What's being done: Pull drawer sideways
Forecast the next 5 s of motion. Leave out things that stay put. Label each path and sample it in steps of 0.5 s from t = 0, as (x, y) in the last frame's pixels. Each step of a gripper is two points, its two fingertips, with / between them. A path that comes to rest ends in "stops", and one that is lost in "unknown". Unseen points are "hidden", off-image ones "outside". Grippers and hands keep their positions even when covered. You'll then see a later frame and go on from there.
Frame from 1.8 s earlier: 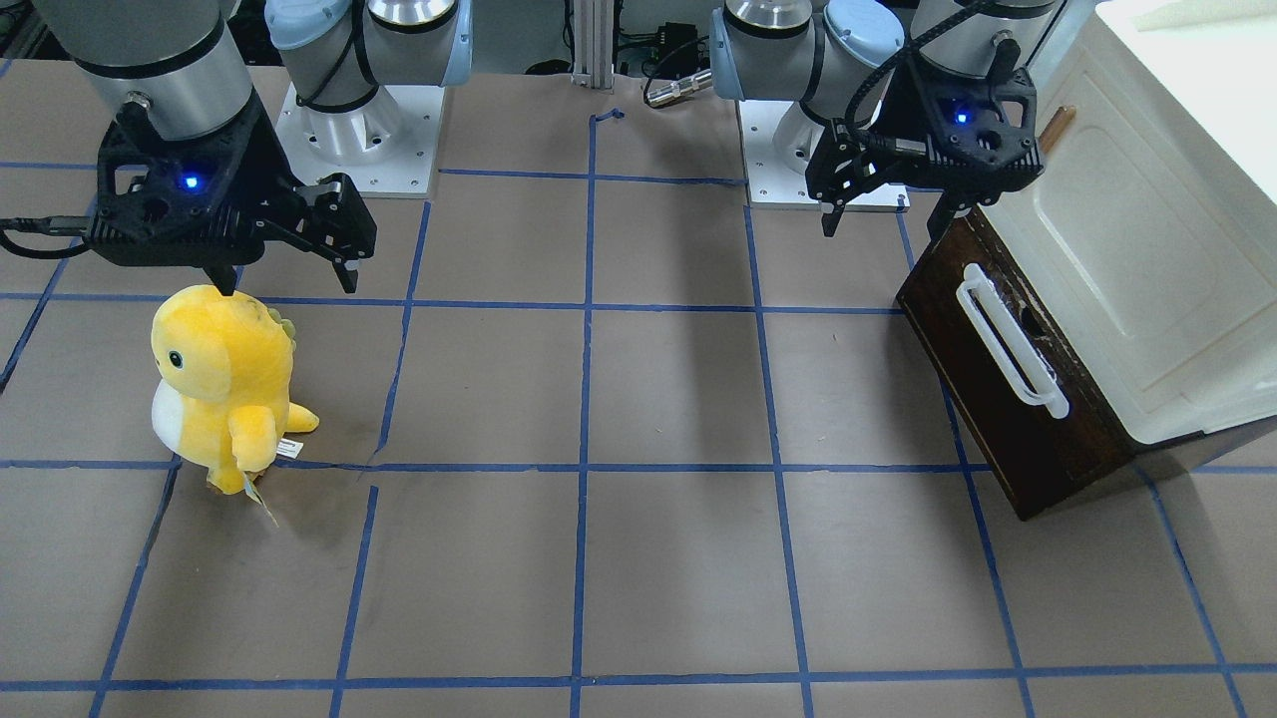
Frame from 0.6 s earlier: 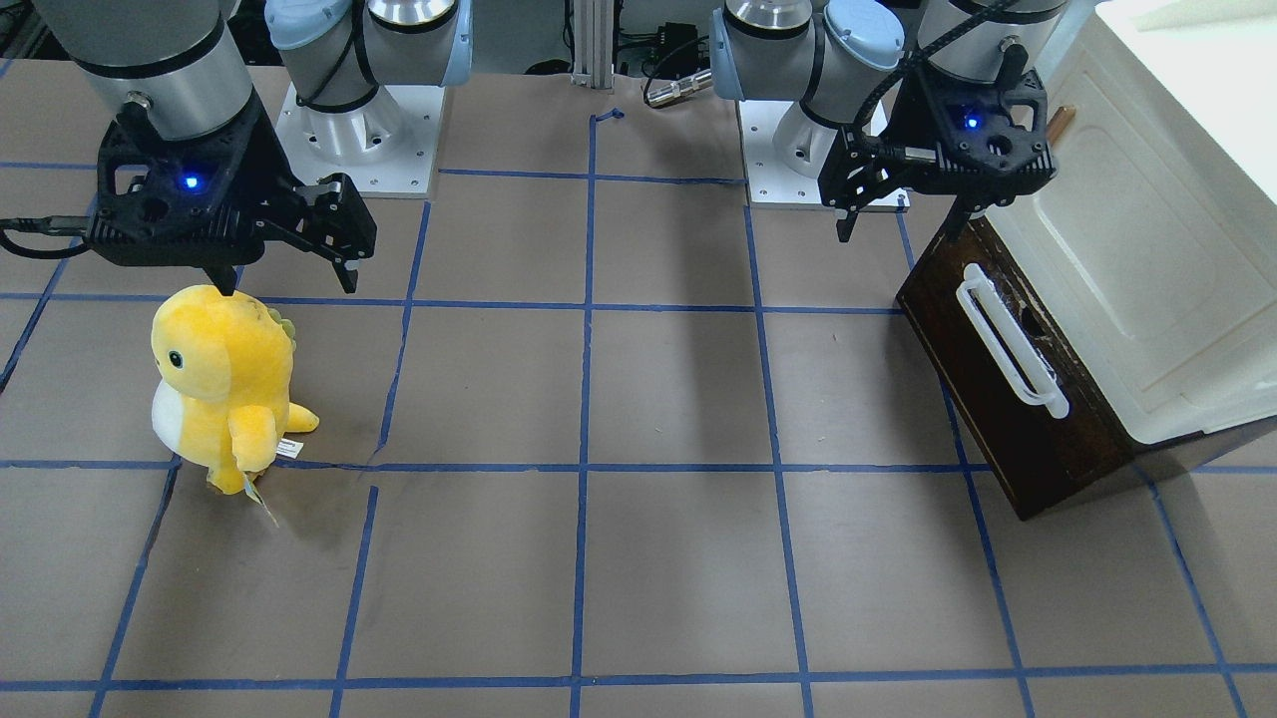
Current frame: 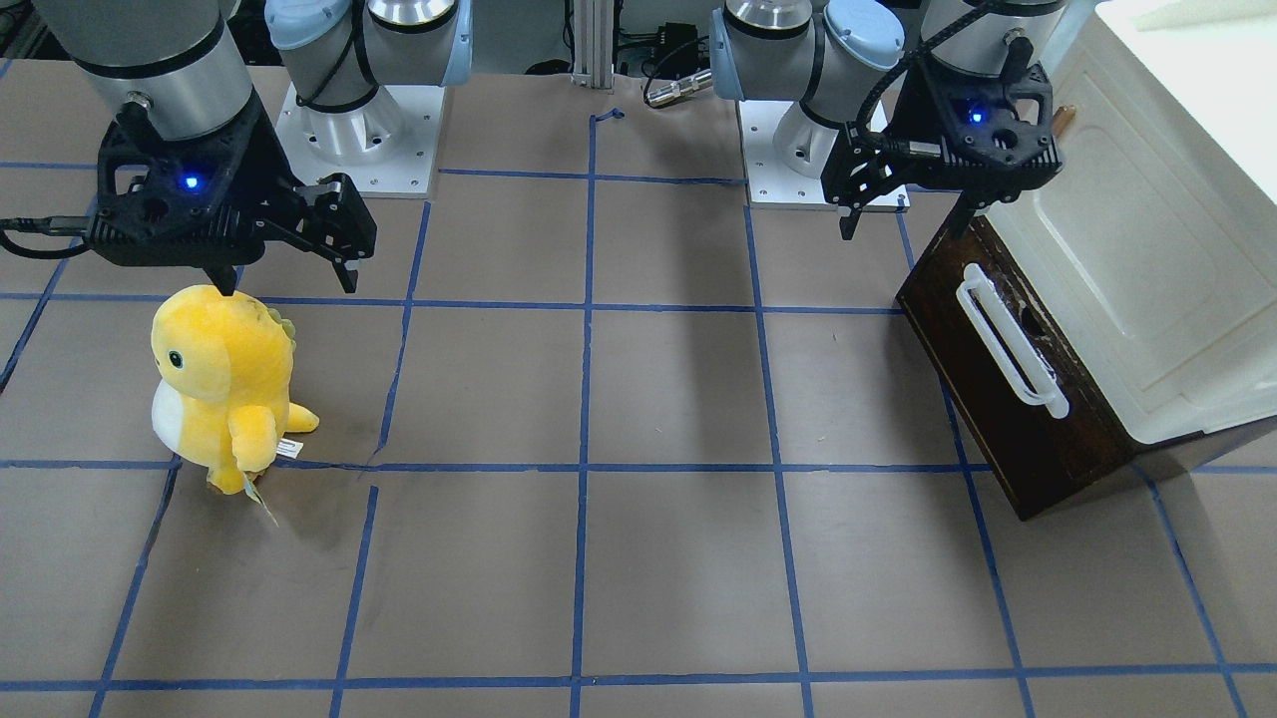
robot's left gripper: (946, 231)/(848, 234) (951, 255)/(853, 260) (975, 291)/(885, 316) (998, 318)/(918, 359) (1015, 347)/(945, 391) (1016, 354)/(954, 393) (1022, 353)/(967, 387) (1022, 346)/(972, 381) (1006, 342)/(970, 369) (1010, 334)/(974, 361) (1011, 337)/(983, 358)

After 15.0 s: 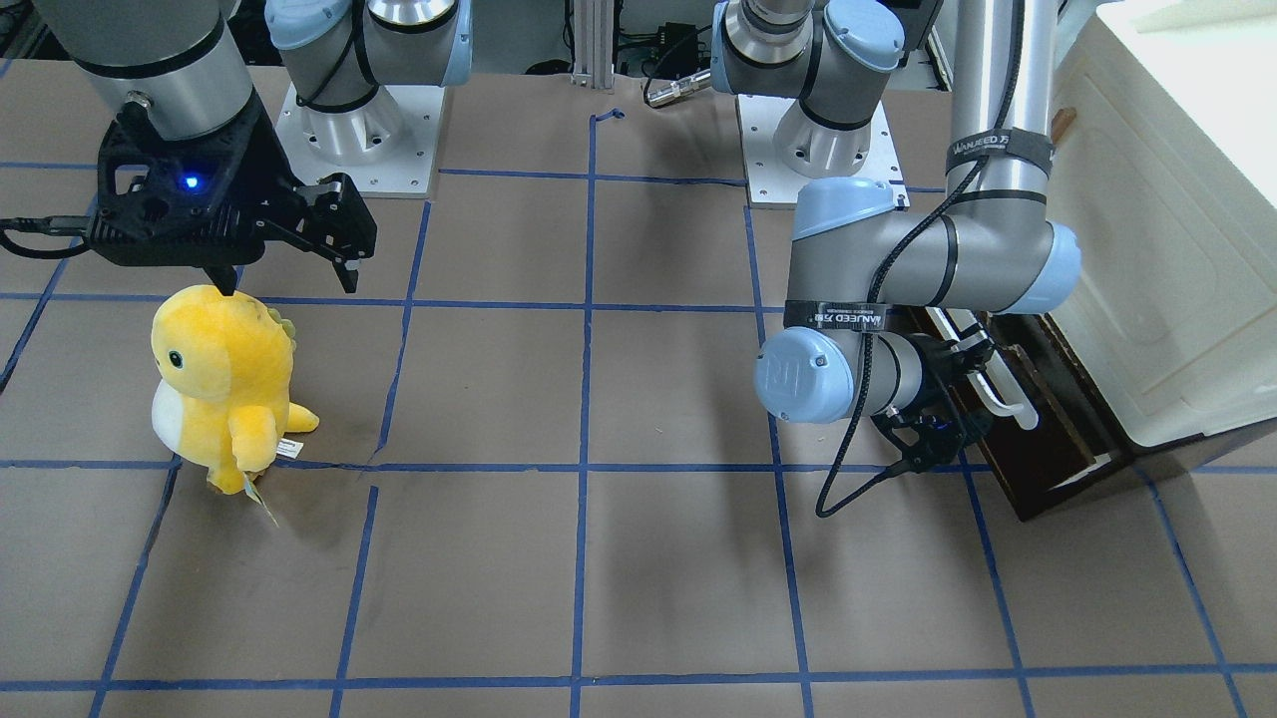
robot's left gripper: (981, 358)/(969, 367) (974, 363)/(962, 371) (964, 368)/(962, 369) (967, 369)/(964, 371) (986, 358)/(948, 383) (986, 361)/(949, 385) (987, 362)/(958, 381) stops

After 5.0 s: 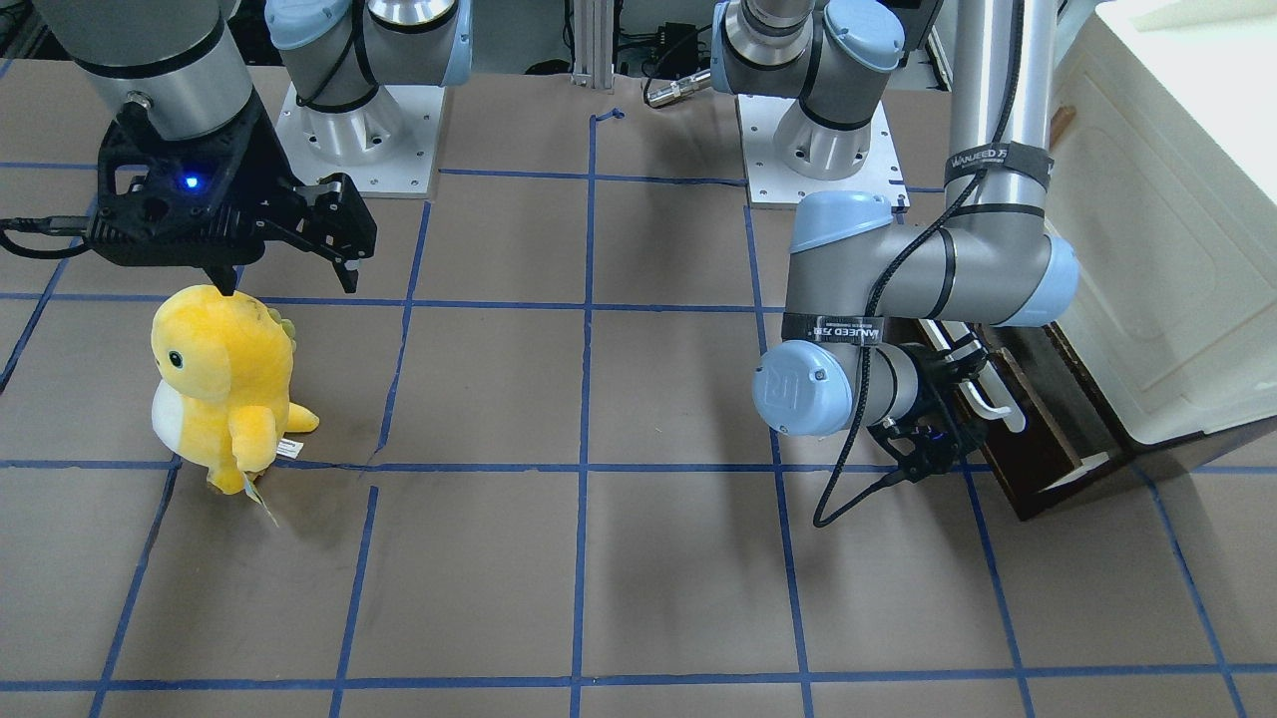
dark wooden drawer with white handle: (1044, 351) (1037, 352) (1031, 353) (1026, 354) (1023, 355) (1020, 357) (1011, 360) (1003, 363) (999, 365) (992, 367) (987, 368)
robot's left gripper: (974, 366)/(963, 374) (968, 363)/(957, 371) (962, 366)/(951, 374) (956, 368)/(945, 376) (952, 370)/(941, 378) (950, 374)/(939, 382) (940, 380)/(929, 388) (930, 383)/(920, 391) (926, 386)/(915, 394) (920, 388)/(908, 396) (910, 392)/(899, 399)

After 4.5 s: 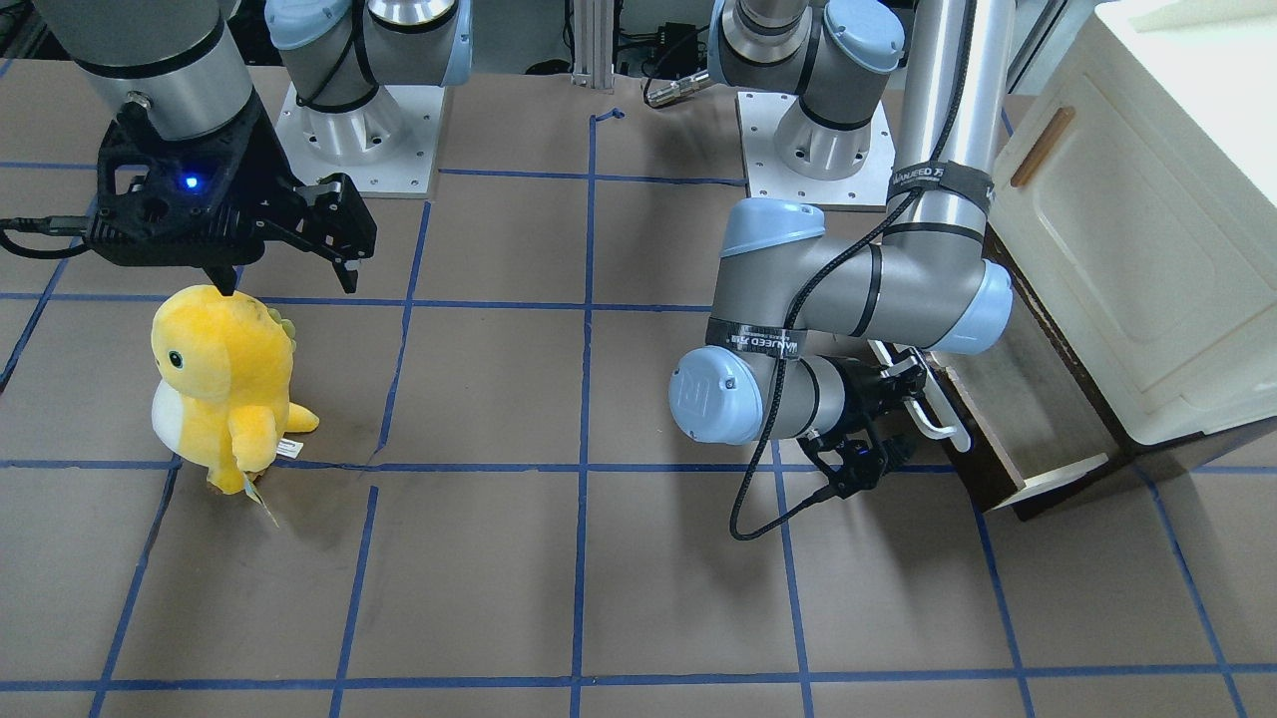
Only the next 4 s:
robot's left gripper: (920, 388)/(909, 396) (910, 392)/(899, 399) (915, 384)/(903, 393) (944, 358)/(878, 398) (969, 328)/(875, 365) (998, 296)/(890, 326) (973, 269)/(866, 287) (972, 268)/(868, 272) (954, 244)/(854, 244)

